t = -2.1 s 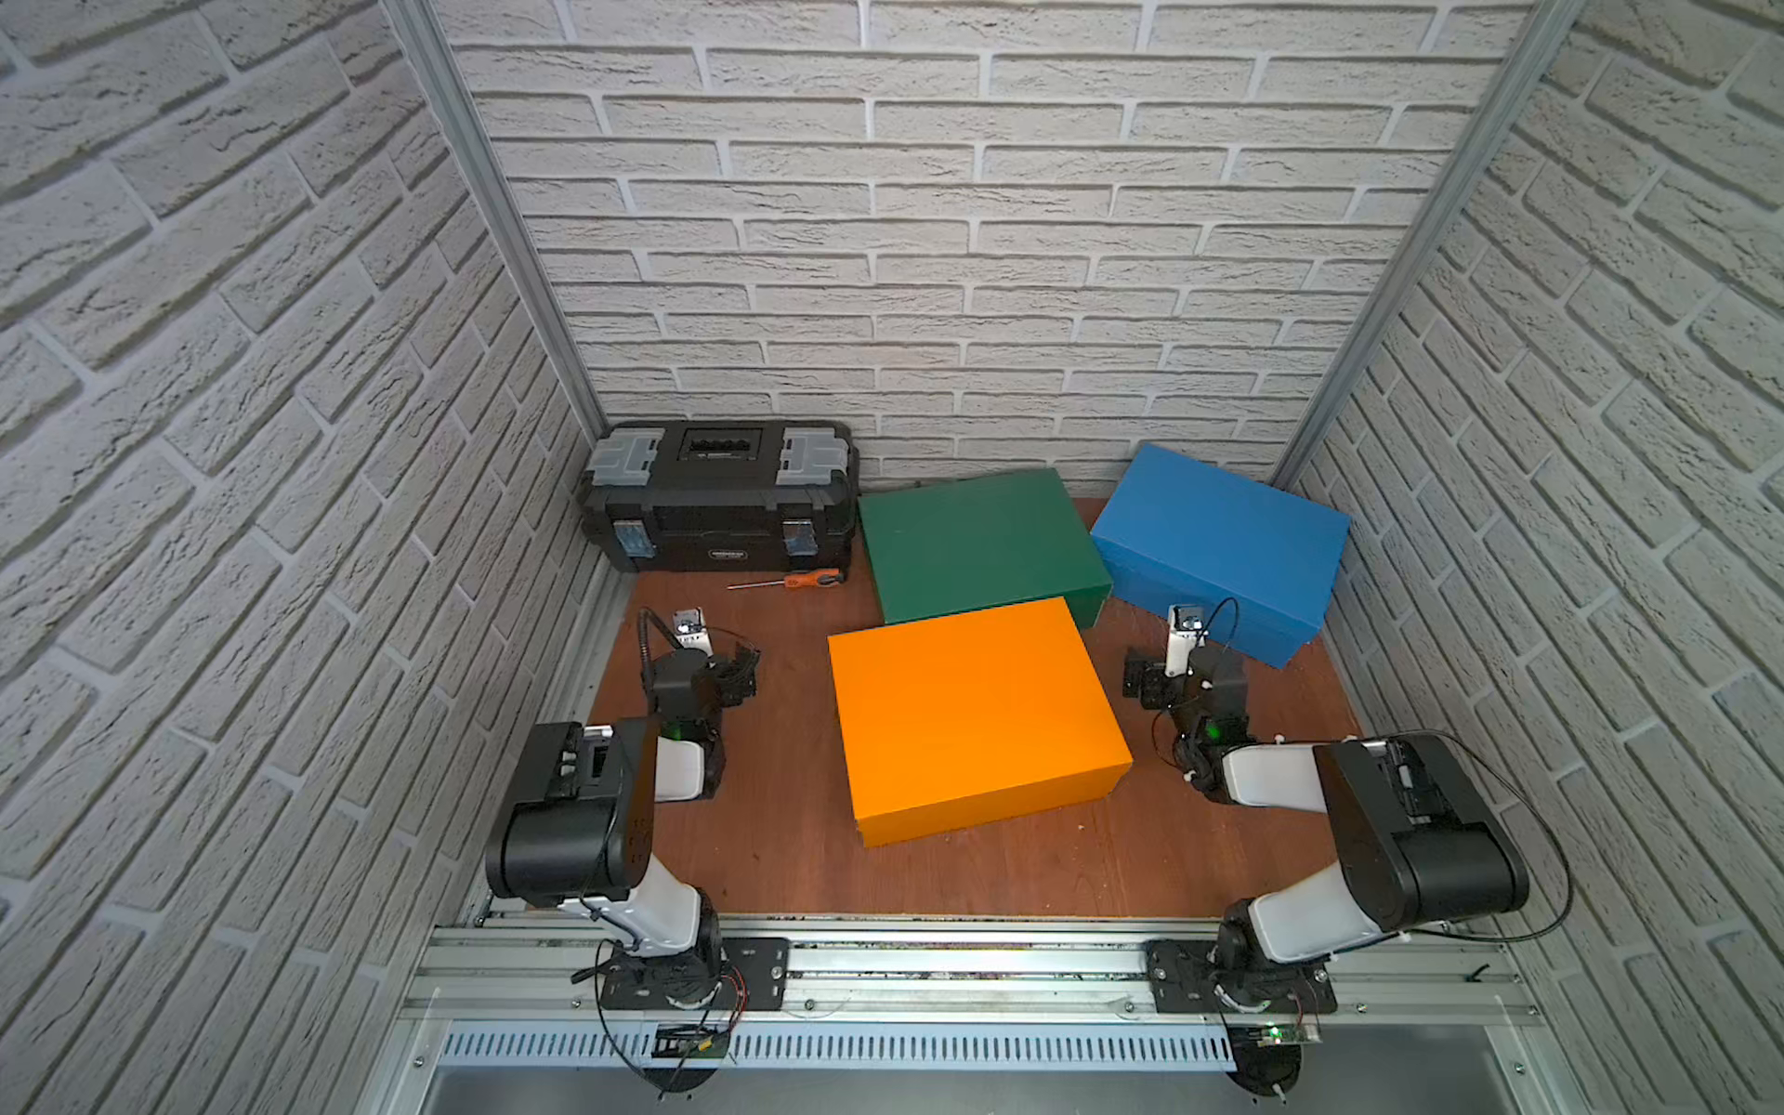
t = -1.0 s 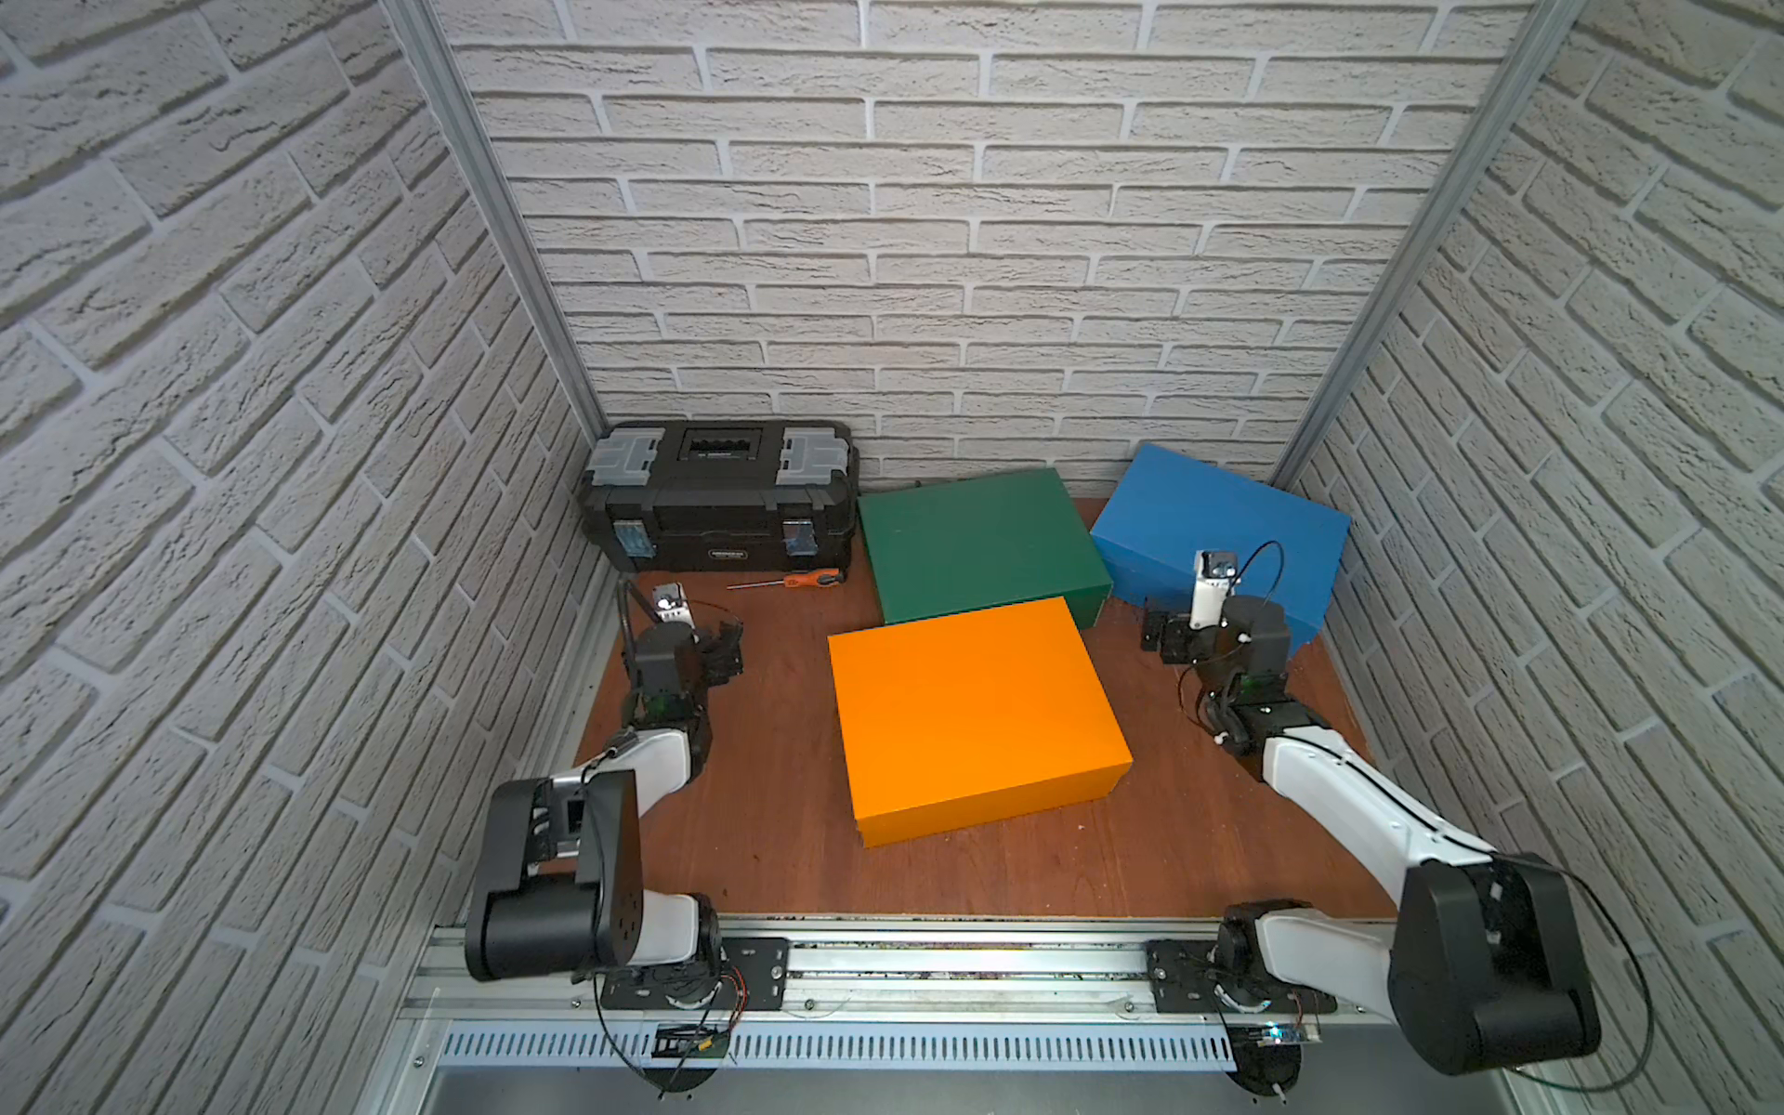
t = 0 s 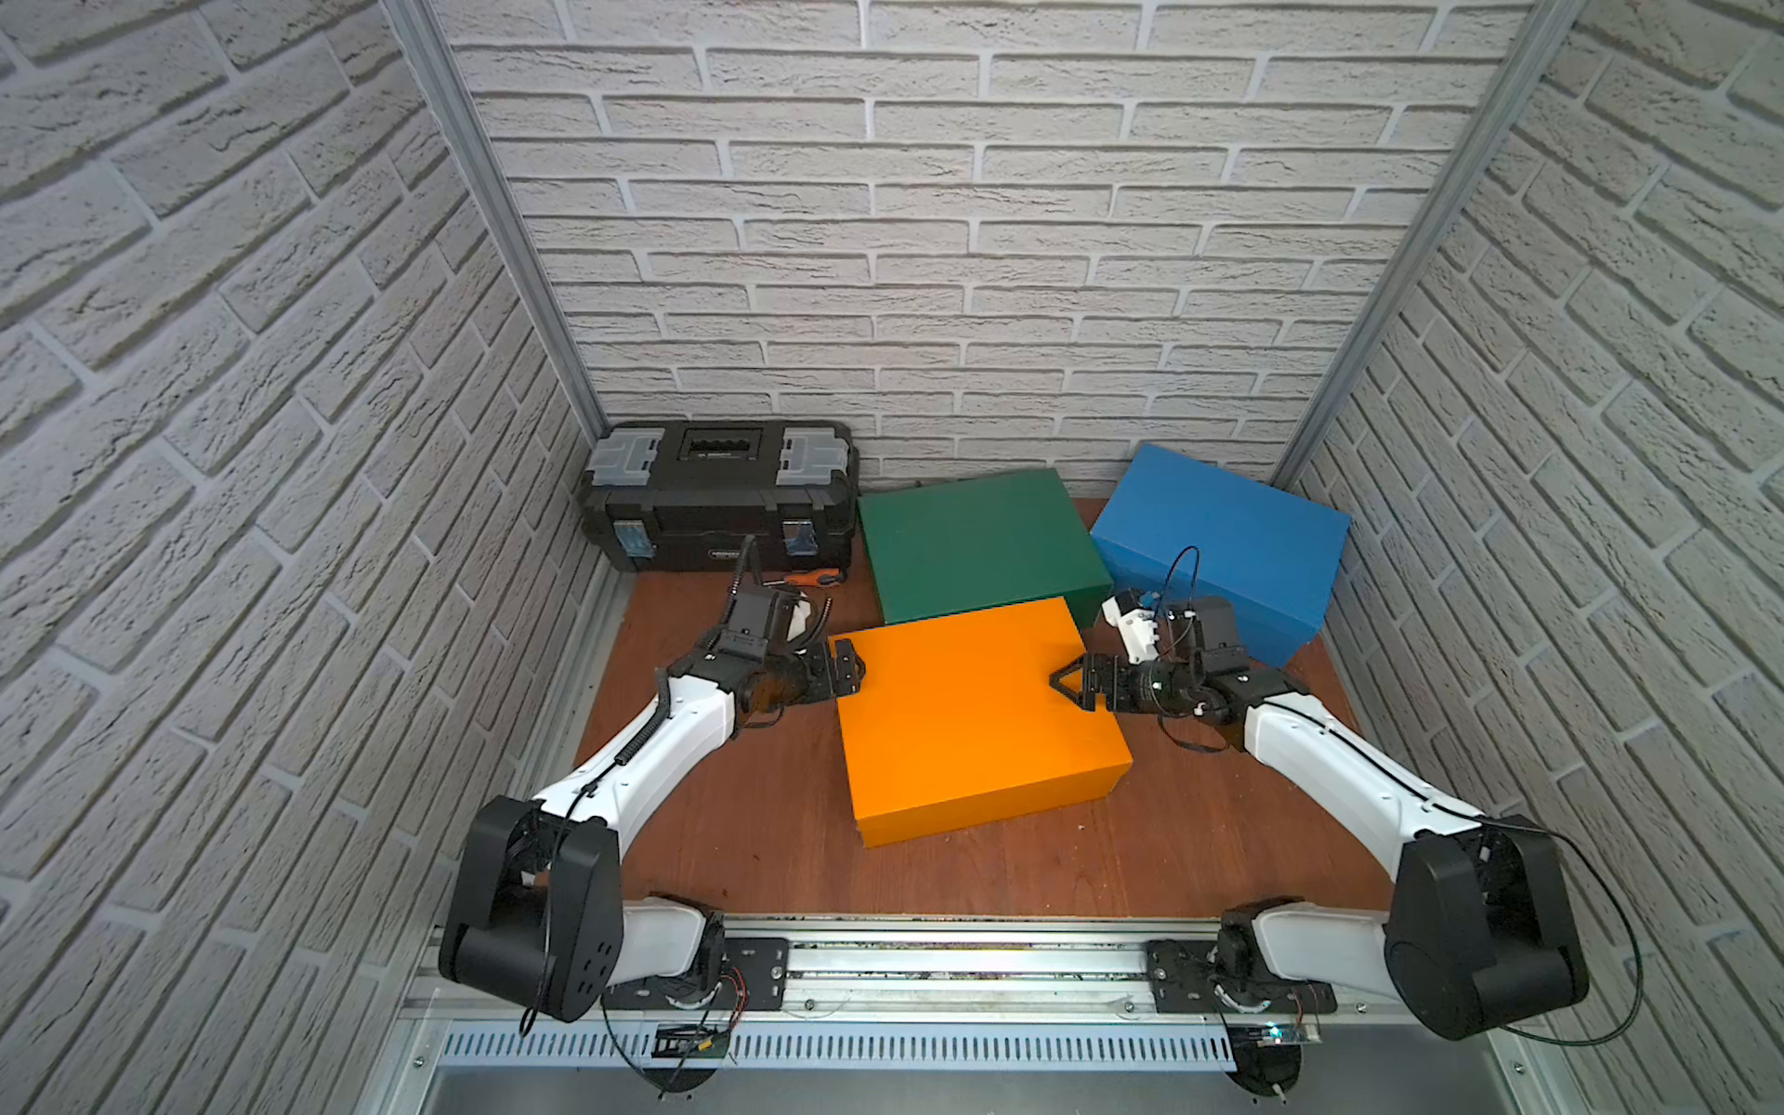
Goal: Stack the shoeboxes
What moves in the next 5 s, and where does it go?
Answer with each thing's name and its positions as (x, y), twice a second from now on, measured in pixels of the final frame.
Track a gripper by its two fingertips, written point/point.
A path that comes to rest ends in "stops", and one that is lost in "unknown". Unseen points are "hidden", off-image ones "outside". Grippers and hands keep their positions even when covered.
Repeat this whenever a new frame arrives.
green shoebox: (981, 552) (981, 552) (981, 552) (981, 552) (981, 552) (981, 552) (985, 531) (990, 507) (982, 532) (991, 610) (1001, 672)
robot's left gripper: (803, 685)/(862, 670) (846, 667)/(904, 663) (825, 648)/(888, 647) (811, 583)/(869, 565) (845, 580)/(897, 560) (875, 571)/(926, 552) (879, 539)/(931, 522) (875, 503)/(930, 488) (859, 512)/(919, 503) (858, 610)/(924, 605) (847, 681)/(914, 677)
robot's right gripper: (1052, 681)/(1096, 685) (1070, 739)/(1116, 746) (1097, 724)/(1152, 740) (1085, 588)/(1138, 605) (1054, 562)/(1100, 578) (1047, 562)/(1085, 577) (1057, 535)/(1095, 551) (1064, 519)/(1105, 534) (1062, 567)/(1107, 579) (1074, 670)/(1123, 683) (1084, 674)/(1146, 682)

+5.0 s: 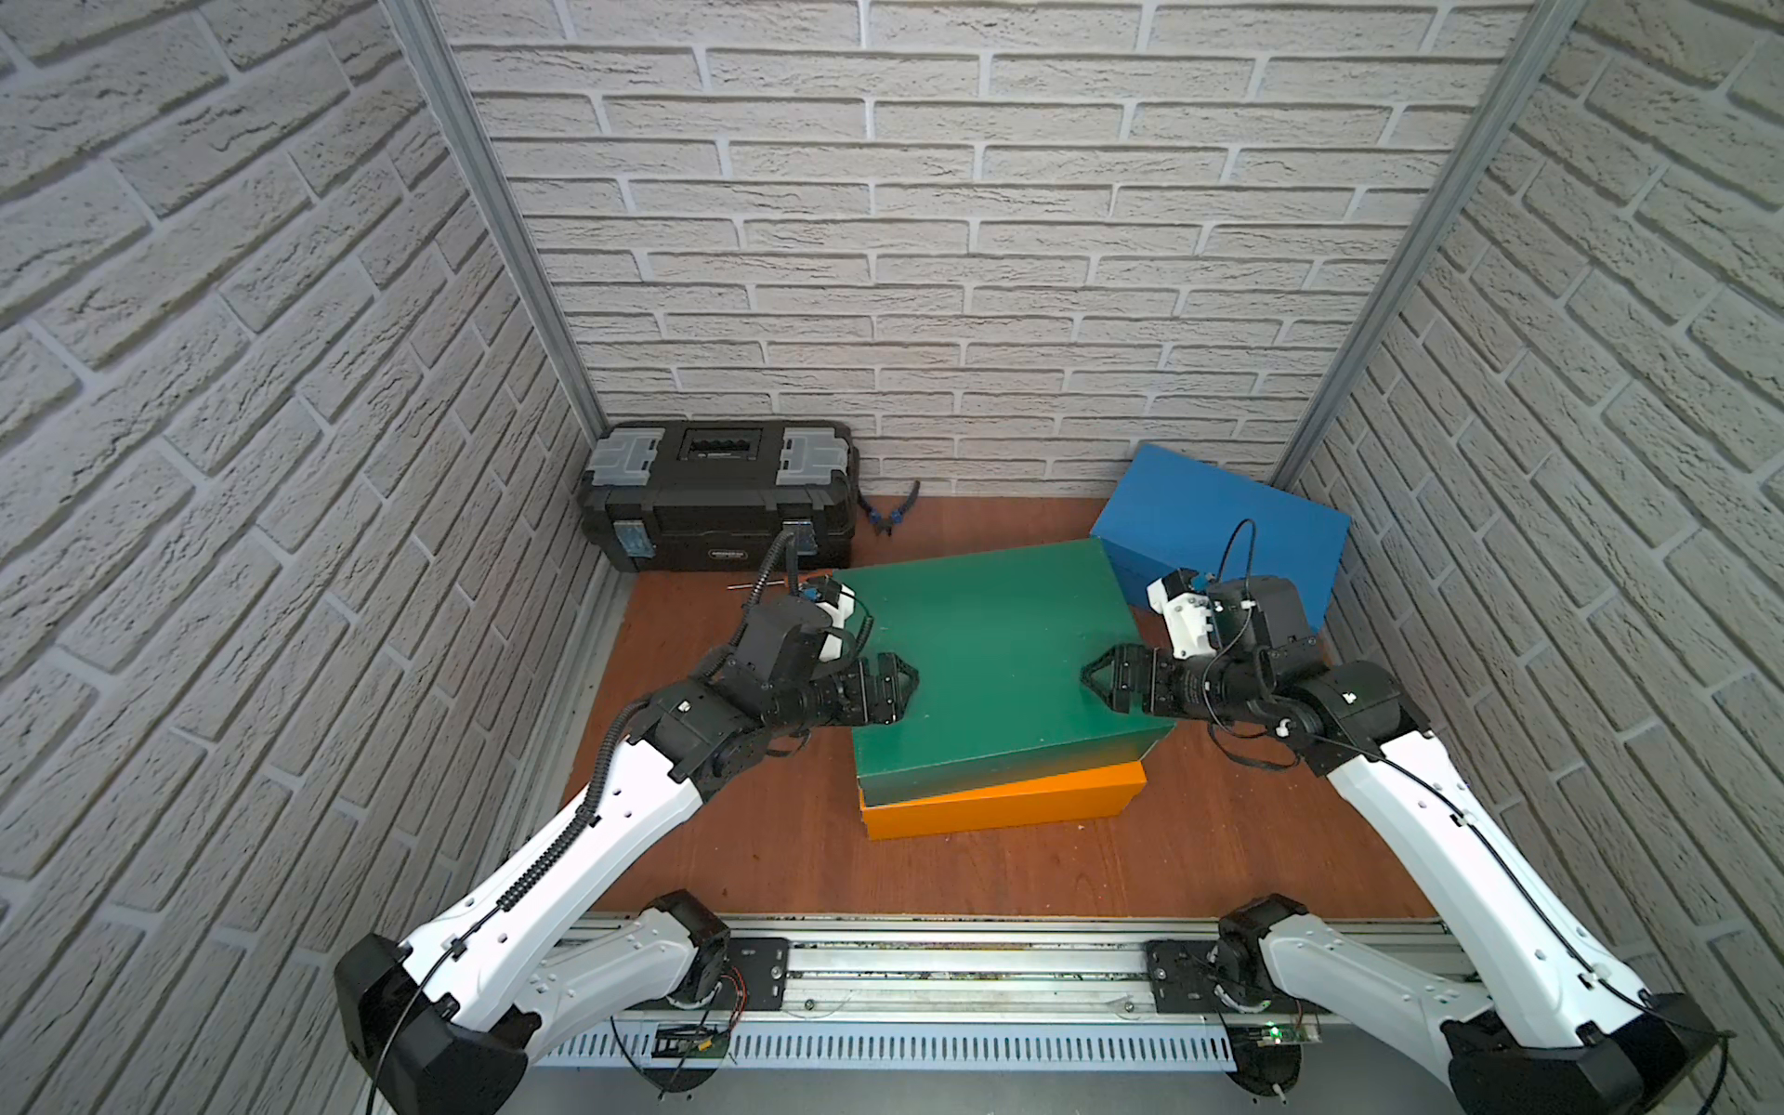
blue shoebox: (1218, 552) (1218, 552) (1218, 552) (1218, 552) (1218, 552) (1218, 552) (1218, 552) (1218, 552) (1207, 548) (1185, 544) (1147, 542)
robot's left gripper: (847, 681)/(914, 677) (812, 661)/(878, 654) (834, 655)/(897, 650) (849, 649)/(911, 646) (844, 648)/(907, 644) (810, 631)/(875, 623) (778, 584)/(841, 570) (785, 564)/(842, 545) stops
robot's right gripper: (1084, 674)/(1146, 682) (1091, 655)/(1152, 657) (1081, 669)/(1129, 675) (1092, 669)/(1141, 677) (1090, 667)/(1145, 677) (1160, 613)/(1229, 630) (1291, 594)/(1361, 638) (1299, 607)/(1362, 652) (1271, 583)/(1319, 618) (1233, 578)/(1275, 600) (1214, 579)/(1262, 598)

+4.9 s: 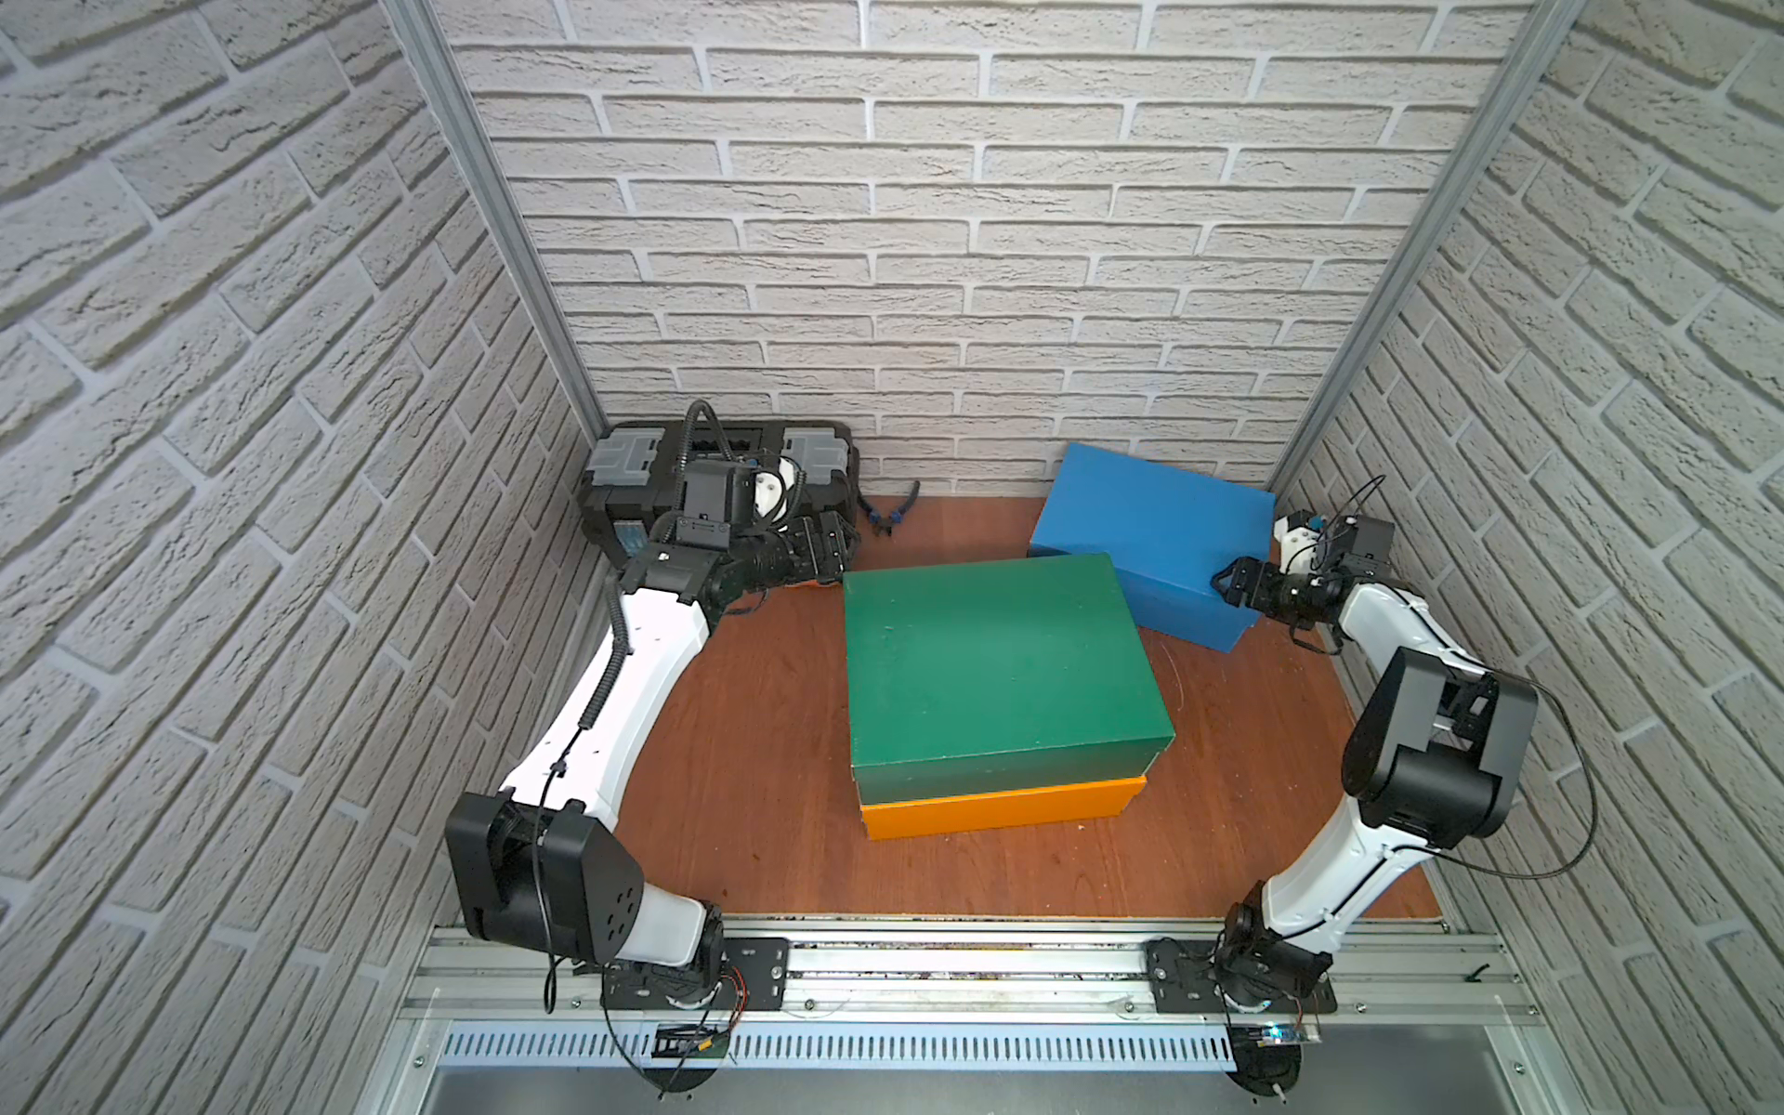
blue shoebox: (1151, 544) (1129, 535) (1080, 547) (1012, 552) (984, 555) (976, 555) (976, 555) (984, 552) (984, 548) (984, 531) (982, 493)
robot's left gripper: (797, 555)/(857, 539) (785, 549)/(843, 530) (777, 543)/(835, 526) (805, 544)/(857, 526) (819, 549)/(867, 526) (827, 546)/(868, 517) (859, 540)/(896, 508) (876, 525)/(913, 493) (877, 524)/(915, 491) (872, 515)/(913, 484) (869, 458)/(913, 430)
robot's right gripper: (1215, 581)/(1261, 599) (1193, 559)/(1237, 575) (1158, 568)/(1194, 571) (1091, 573)/(1125, 573) (1063, 575)/(1094, 582) (1054, 574)/(1086, 588) (1053, 571)/(1085, 587) (1054, 568)/(1086, 586) (1058, 562)/(1089, 582) (1062, 523)/(1094, 538) (1059, 507)/(1091, 522)

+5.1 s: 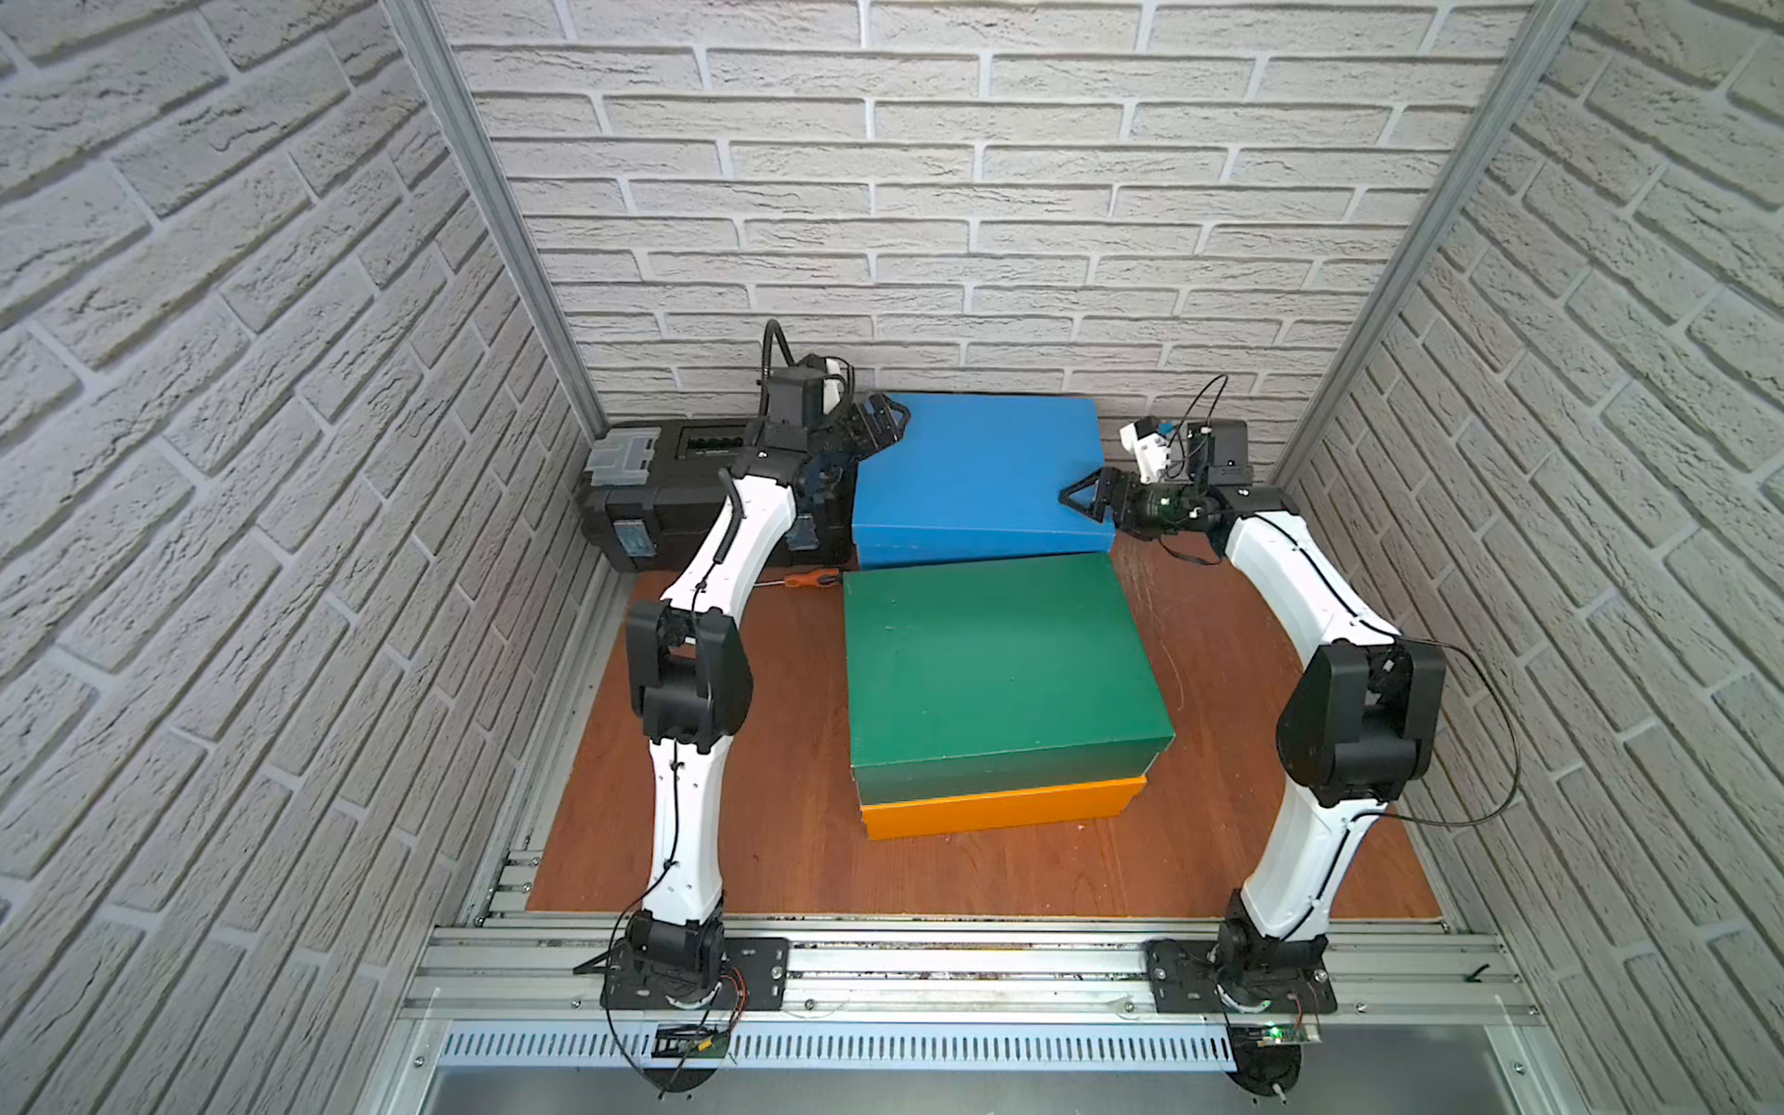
blue shoebox: (981, 482) (988, 448) (1001, 404) (1008, 445) (1011, 534) (1001, 580) (998, 593) (1007, 600) (1011, 619) stops
robot's left gripper: (868, 439)/(913, 413) (862, 405)/(907, 380) (858, 378)/(911, 356) (853, 398)/(914, 379) (844, 479)/(910, 467) (827, 543)/(896, 530) (815, 543)/(879, 528) (838, 572)/(898, 563) (838, 597)/(900, 591) stops
robot's right gripper: (1061, 495)/(1094, 510) (1074, 448)/(1106, 466) (1105, 399)/(1139, 413) (1118, 453)/(1156, 468) (1126, 553)/(1165, 570) (1107, 569)/(1157, 588) (1102, 548)/(1153, 565) (1103, 553)/(1145, 568) stops

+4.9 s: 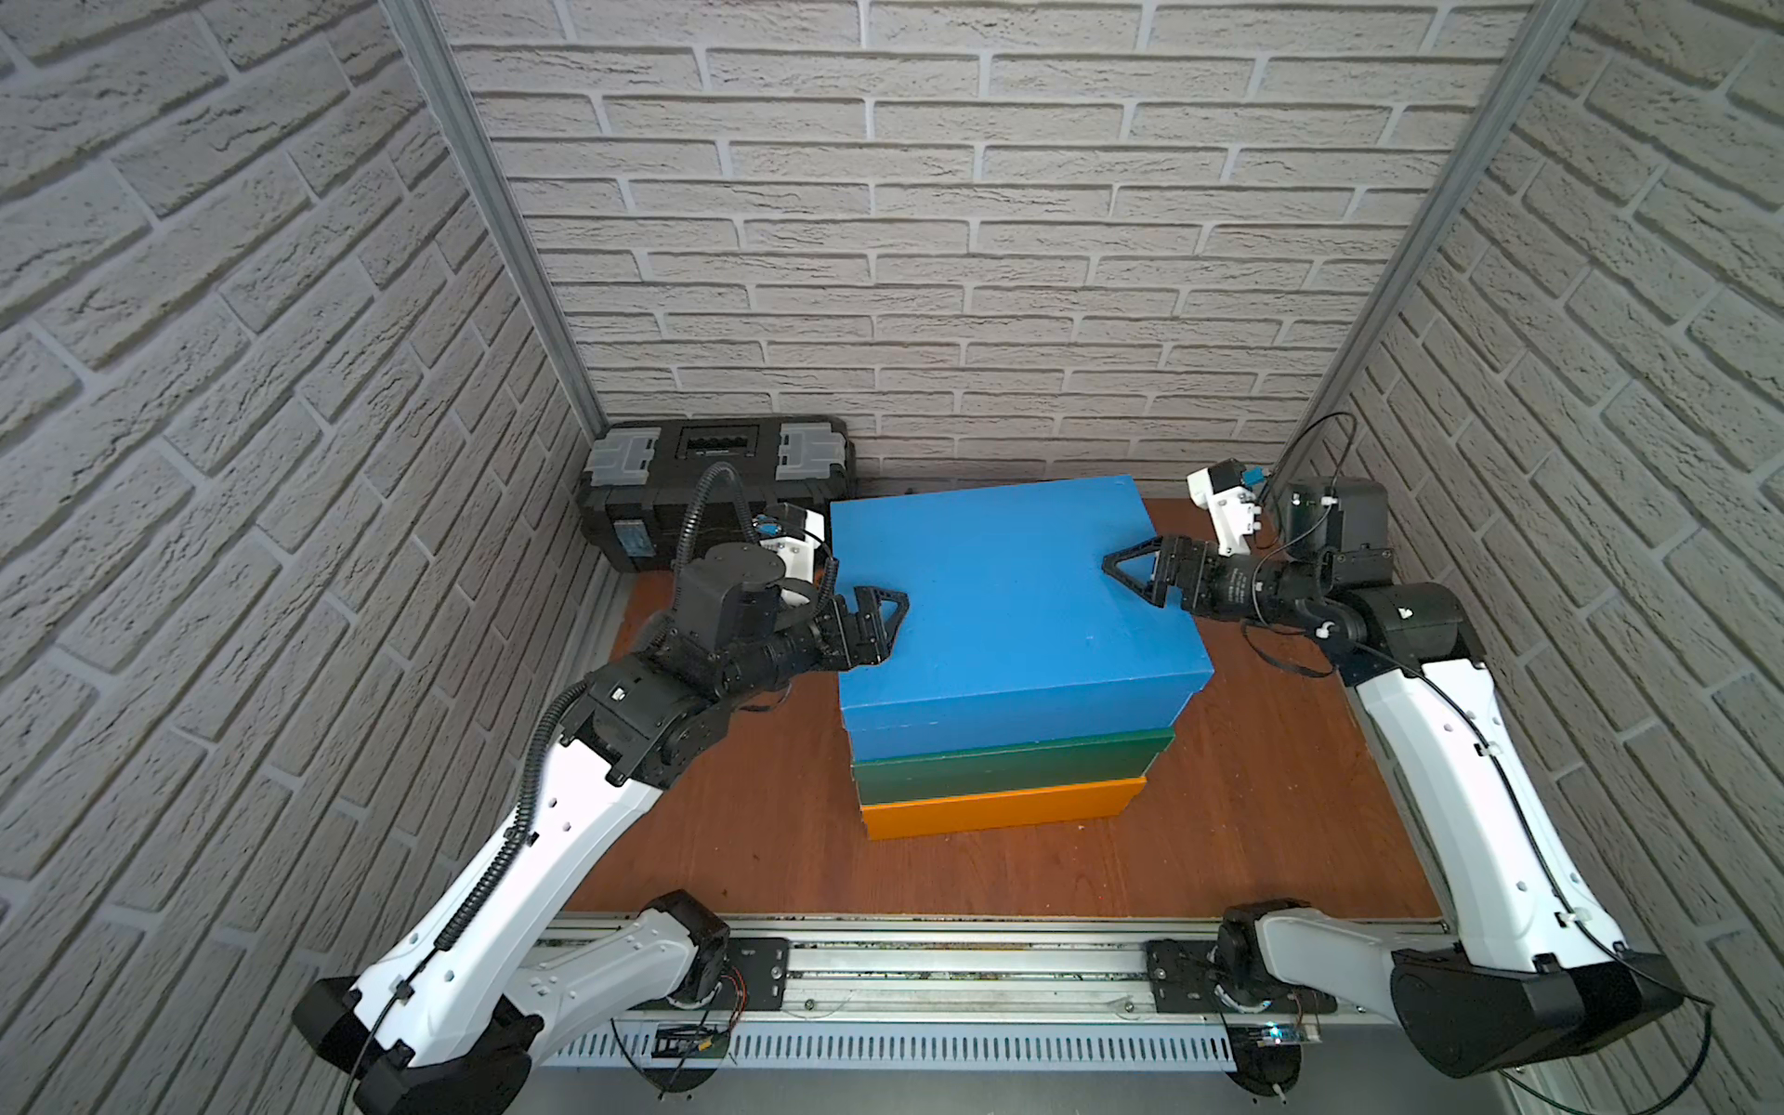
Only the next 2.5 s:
robot's left gripper: (838, 607)/(905, 601) (814, 580)/(886, 574) (682, 569)/(752, 542) (673, 701)/(741, 685) (679, 669)/(744, 663) (674, 659)/(740, 652)
robot's right gripper: (1106, 563)/(1150, 576) (1118, 544)/(1166, 557) (1212, 513)/(1277, 537) (1184, 678)/(1253, 700) (1149, 658)/(1216, 665) (1137, 643)/(1203, 645)

